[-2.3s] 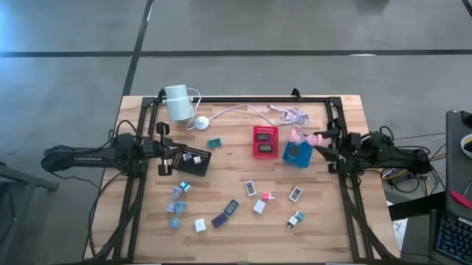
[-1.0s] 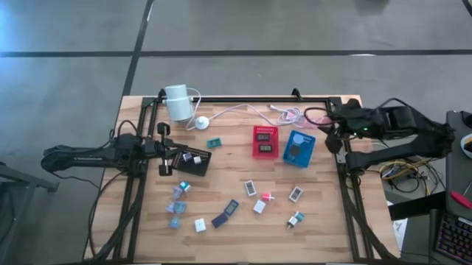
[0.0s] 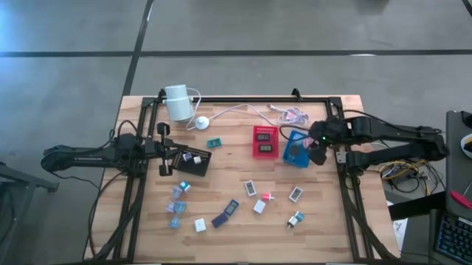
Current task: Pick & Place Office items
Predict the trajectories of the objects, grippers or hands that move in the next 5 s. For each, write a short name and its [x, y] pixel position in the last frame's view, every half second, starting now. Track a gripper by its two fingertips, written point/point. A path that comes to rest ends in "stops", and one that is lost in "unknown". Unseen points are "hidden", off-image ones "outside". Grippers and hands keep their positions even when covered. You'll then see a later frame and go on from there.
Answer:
robot's right gripper: [310, 145]/[314, 137] [307, 147]/[311, 139] [305, 148]/[309, 141] [304, 149]/[308, 142] [303, 149]/[309, 139] [303, 133]/[307, 123] [303, 130]/[303, 123] [300, 136]/[300, 136] [297, 144]/[297, 144] [298, 143]/[298, 143] [296, 146]/[296, 146]

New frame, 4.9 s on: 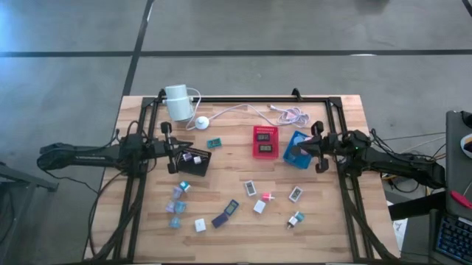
teal digital thermometer: [214, 143] [214, 143] [214, 143] hidden hidden hidden hidden hidden hidden hidden [191, 141]
robot's left gripper: [193, 144]/[193, 144] [197, 133]/[197, 134] [199, 132]/[200, 133] [207, 123]/[207, 124] [221, 135]/[222, 139] [217, 132]/[218, 144] [214, 136]/[216, 148] [215, 141]/[216, 148] [222, 140]/[222, 146] [214, 136]/[213, 142] [192, 140]/[191, 147]
robot's right gripper: [297, 144]/[297, 144] [299, 146]/[299, 146] [299, 155]/[299, 155] stops

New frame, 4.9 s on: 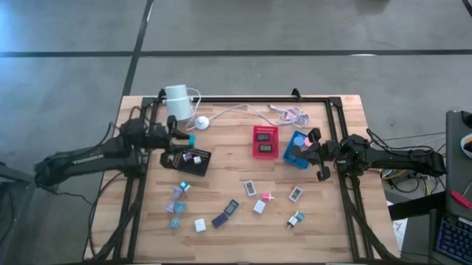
teal digital thermometer: [192, 141] [190, 139] [189, 136] [187, 133] [221, 138] [255, 143] [268, 148] [266, 152] stops
robot's left gripper: [194, 139]/[194, 146] [188, 143]/[187, 150] [188, 144]/[188, 151] [190, 131]/[190, 137] [232, 121]/[233, 127] [265, 136]/[265, 141] [267, 147]/[268, 153] [266, 144]/[267, 153] [258, 137]/[256, 148] [206, 138]/[206, 138] [190, 148]/[190, 148]

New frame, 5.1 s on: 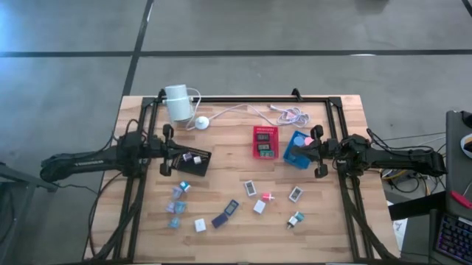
robot's left gripper: [190, 150]/[190, 150] [191, 153]/[191, 153] [192, 155]/[192, 155] [194, 161]/[194, 161] [190, 175]/[190, 175] [186, 188]/[188, 192] [183, 187]/[190, 198] [181, 183]/[189, 195] [180, 179]/[188, 190] [183, 180]/[188, 189] [193, 180]/[197, 190]

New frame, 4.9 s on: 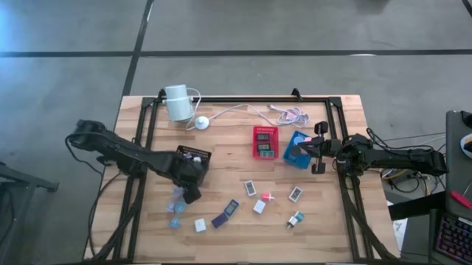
teal and white charger plug: hidden [189, 172] [186, 163] [184, 158] [182, 154] hidden hidden hidden hidden hidden hidden
robot's left gripper: [190, 181]/[194, 190] [194, 173]/[193, 184] [189, 157]/[187, 168] [186, 151]/[186, 162] [185, 152]/[185, 162] [184, 143]/[188, 152] [192, 148]/[197, 157] [192, 153]/[198, 161] [192, 155]/[198, 163] [194, 152]/[200, 163] [197, 148]/[198, 155]

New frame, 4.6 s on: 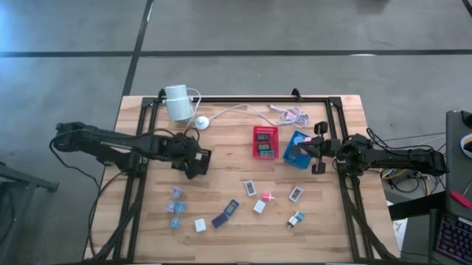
robot's left gripper: [196, 150]/[201, 162] [197, 147]/[197, 152] [192, 148]/[192, 149] [189, 150]/[189, 150] [190, 153]/[190, 153] [190, 153]/[190, 154] [189, 151]/[189, 152] [187, 160]/[187, 160] [178, 182]/[178, 184] [175, 195]/[176, 199] [171, 196]/[173, 199]

